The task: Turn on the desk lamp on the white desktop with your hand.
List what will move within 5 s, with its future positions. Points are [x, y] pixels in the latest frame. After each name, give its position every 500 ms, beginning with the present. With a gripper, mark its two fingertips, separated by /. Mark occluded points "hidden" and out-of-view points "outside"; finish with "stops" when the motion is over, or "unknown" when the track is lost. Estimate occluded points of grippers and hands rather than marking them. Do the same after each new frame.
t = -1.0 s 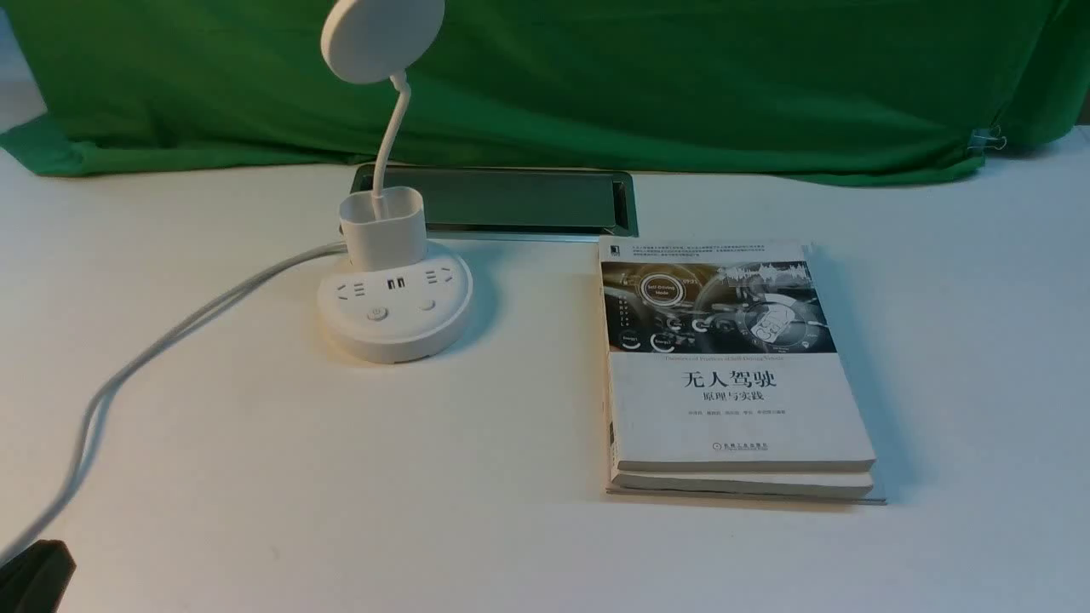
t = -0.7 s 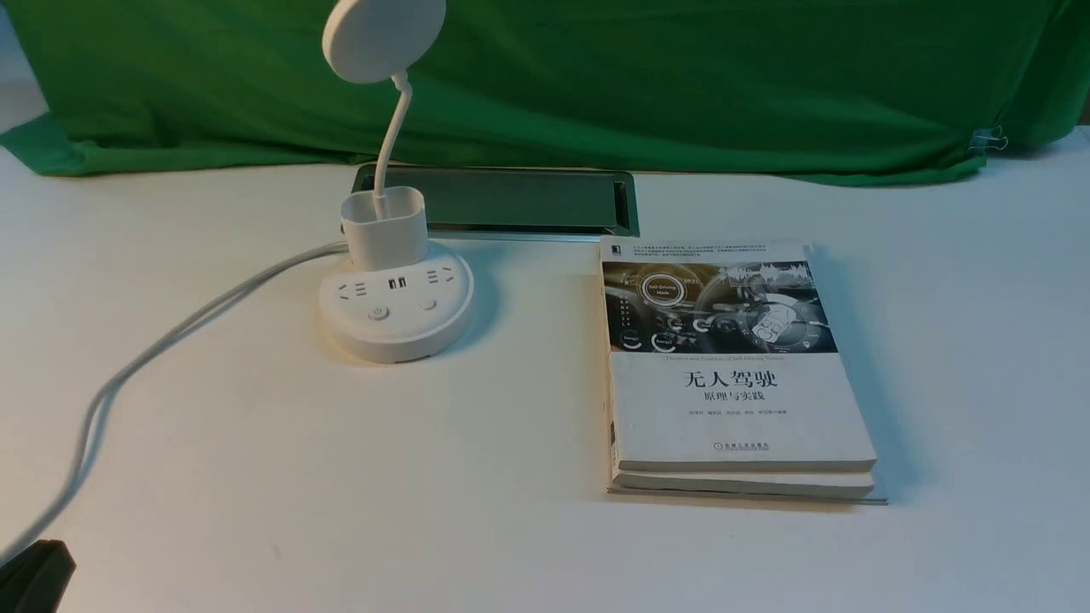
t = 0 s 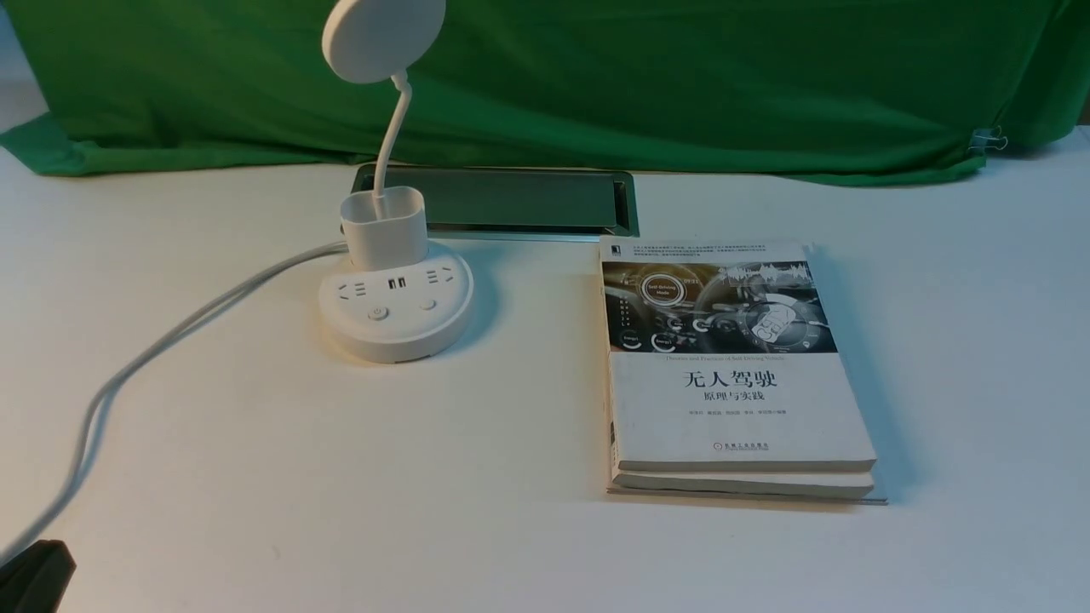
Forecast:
robot's left gripper: [45, 556]/[45, 556] outside outside [14, 226]/[14, 226] [403, 416]/[403, 416] [429, 289]/[430, 289] [436, 278]/[436, 278] [419, 292]/[419, 292] [434, 291]/[434, 291] [435, 293]/[435, 293] [440, 280]/[440, 280]

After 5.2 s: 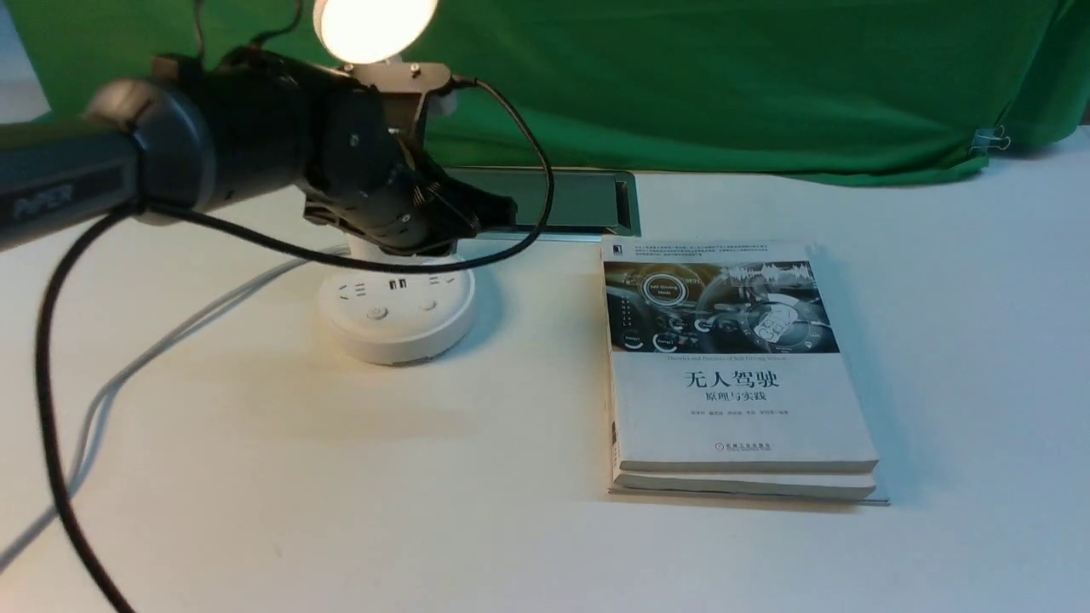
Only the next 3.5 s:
robot's left gripper: [453, 242]/[453, 242] [440, 285]/[440, 285] [209, 165]/[209, 165] [172, 331]/[172, 331] outside outside stops

